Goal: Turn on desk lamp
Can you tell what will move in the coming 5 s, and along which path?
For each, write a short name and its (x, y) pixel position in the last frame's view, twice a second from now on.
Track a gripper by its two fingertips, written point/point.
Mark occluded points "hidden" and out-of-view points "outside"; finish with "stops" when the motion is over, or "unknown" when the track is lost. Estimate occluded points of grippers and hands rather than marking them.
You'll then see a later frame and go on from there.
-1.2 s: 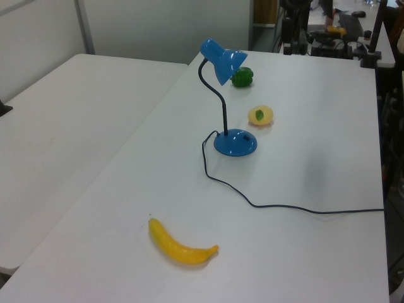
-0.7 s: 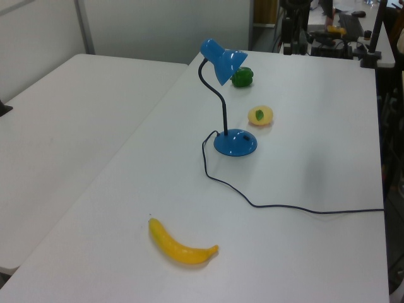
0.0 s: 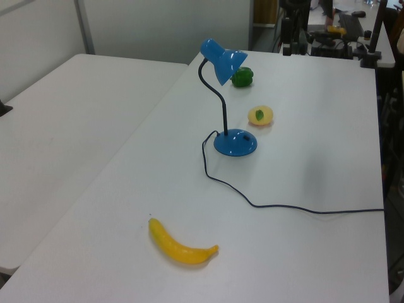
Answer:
gripper: (294, 42)/(286, 55) (292, 49)/(288, 55) (290, 54)/(290, 54) (284, 85)/(284, 85) (281, 114)/(281, 114) (268, 135)/(268, 135) (255, 135)/(255, 135) (249, 133)/(249, 133) (245, 132)/(245, 133) (244, 134)/(244, 134) (244, 136)/(243, 136)

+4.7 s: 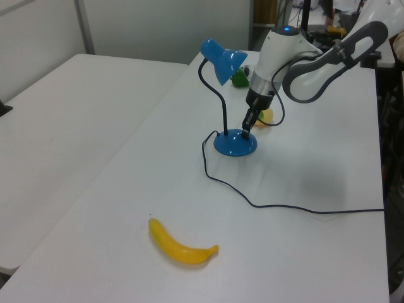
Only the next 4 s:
gripper: (244, 136)/(244, 136) (243, 136)/(243, 136) (243, 136)/(242, 137) (247, 136)/(247, 137) (270, 127)/(269, 128) (287, 99)/(287, 99) (291, 68)/(291, 68) (293, 50)/(293, 50) (291, 44)/(288, 50)

